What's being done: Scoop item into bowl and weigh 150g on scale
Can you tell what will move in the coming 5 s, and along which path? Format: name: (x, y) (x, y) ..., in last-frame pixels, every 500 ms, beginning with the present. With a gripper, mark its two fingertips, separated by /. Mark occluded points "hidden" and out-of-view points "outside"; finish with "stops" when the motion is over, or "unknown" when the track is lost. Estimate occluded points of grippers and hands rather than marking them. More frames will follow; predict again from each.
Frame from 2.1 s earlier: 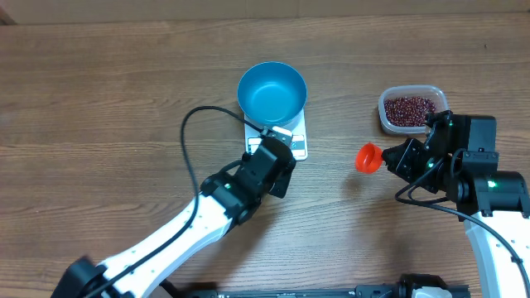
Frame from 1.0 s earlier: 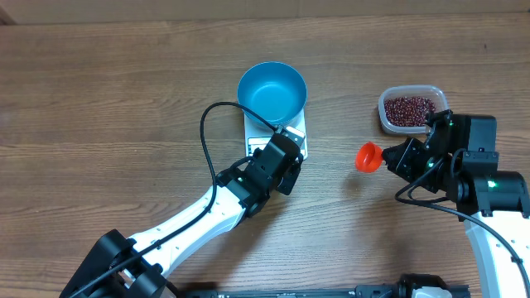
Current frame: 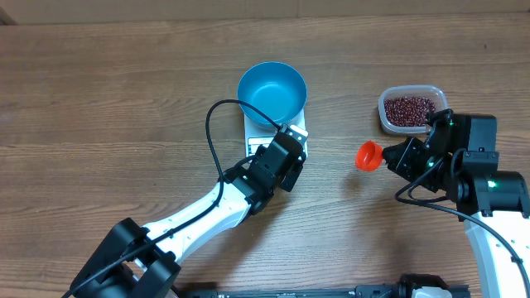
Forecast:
robot's left gripper: (287, 155)/(287, 155) (288, 147)/(288, 147) (287, 147)/(287, 147) (285, 147)/(285, 147) stops

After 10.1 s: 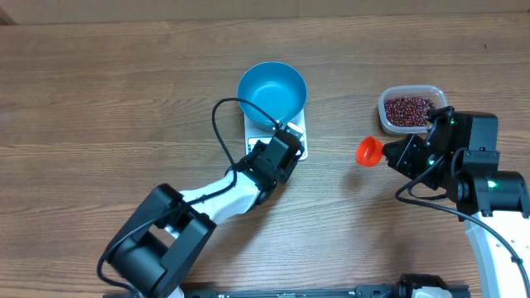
robot's left gripper: (277, 150)/(277, 150) (277, 152)/(277, 152) (238, 150)/(278, 170) (220, 159)/(265, 173) (218, 162)/(262, 176) (221, 164)/(265, 177) (213, 159)/(259, 173) (212, 159)/(259, 174) (229, 141)/(272, 168) (223, 126)/(270, 154) (215, 122)/(263, 149)

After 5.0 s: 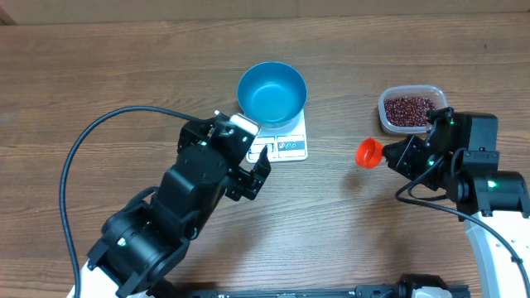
orange measuring scoop: (371, 153) (371, 153) (371, 153) (371, 154) (371, 153) (372, 152) (397, 125) (412, 109) stops
robot's left gripper: (215, 122)/(263, 149) (228, 126)/(271, 153) (228, 133)/(274, 151) stops
robot's right gripper: (386, 151)/(386, 151) (386, 151)/(386, 151) (386, 151)/(386, 151) (386, 152)/(386, 152) (386, 152)/(386, 152) (386, 150)/(386, 150) (396, 129)/(396, 129) (418, 115)/(418, 115) (422, 111)/(422, 111) (415, 113)/(415, 113) (415, 113)/(415, 113)

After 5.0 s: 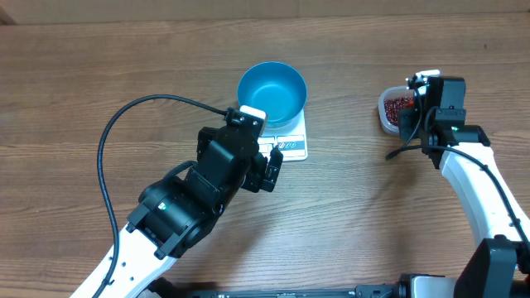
robot's right gripper: (415, 113)/(415, 113) (415, 112)/(415, 112) (421, 105)/(421, 105) (427, 108)/(427, 108) (420, 114)/(420, 114) (408, 116)/(408, 116) (413, 117)/(413, 117) stops

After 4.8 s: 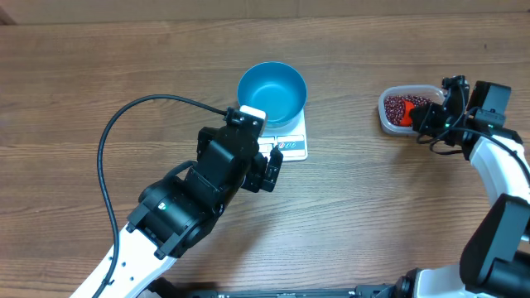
orange measuring scoop: (408, 113) (407, 112) (410, 112) (411, 110) (418, 108) (421, 103) (415, 96) (359, 82) (318, 81) (300, 80) (298, 79)
robot's right gripper: (412, 114)/(412, 114) (417, 116)/(417, 116) (423, 118)/(423, 118) (425, 115)/(425, 115) (441, 116)/(441, 116) (441, 112)/(441, 112) (435, 105)/(435, 105) (379, 87)/(379, 87) (336, 84)/(336, 84) (320, 82)/(320, 82) (317, 84)/(317, 84)

